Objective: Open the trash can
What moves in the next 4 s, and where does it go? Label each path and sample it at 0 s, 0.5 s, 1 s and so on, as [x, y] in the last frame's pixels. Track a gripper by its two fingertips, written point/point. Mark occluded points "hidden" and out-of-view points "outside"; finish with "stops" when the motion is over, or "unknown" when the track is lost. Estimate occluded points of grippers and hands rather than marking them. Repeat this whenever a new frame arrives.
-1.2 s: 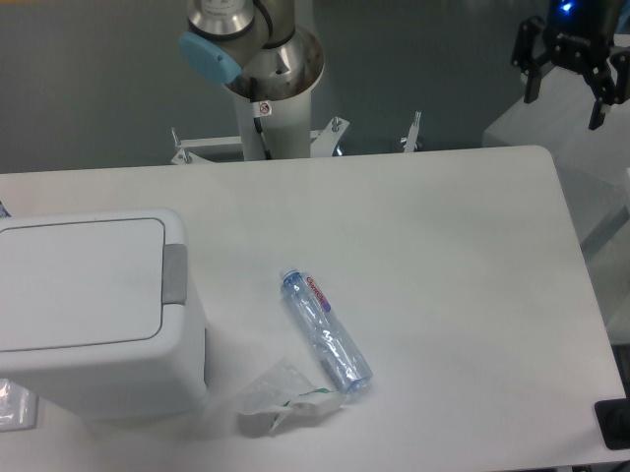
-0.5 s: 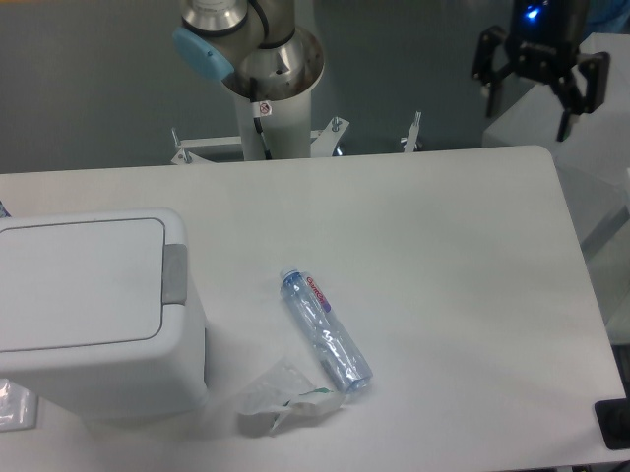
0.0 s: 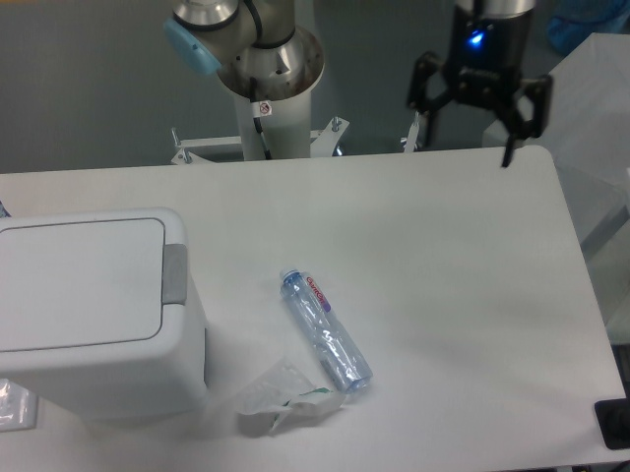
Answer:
gripper: [488, 184]/[416, 164] [406, 227]/[331, 210] [333, 276]/[254, 266] [295, 296]/[216, 292] [276, 301]/[199, 296] [264, 301]/[187, 296] [253, 303]/[176, 298] stops

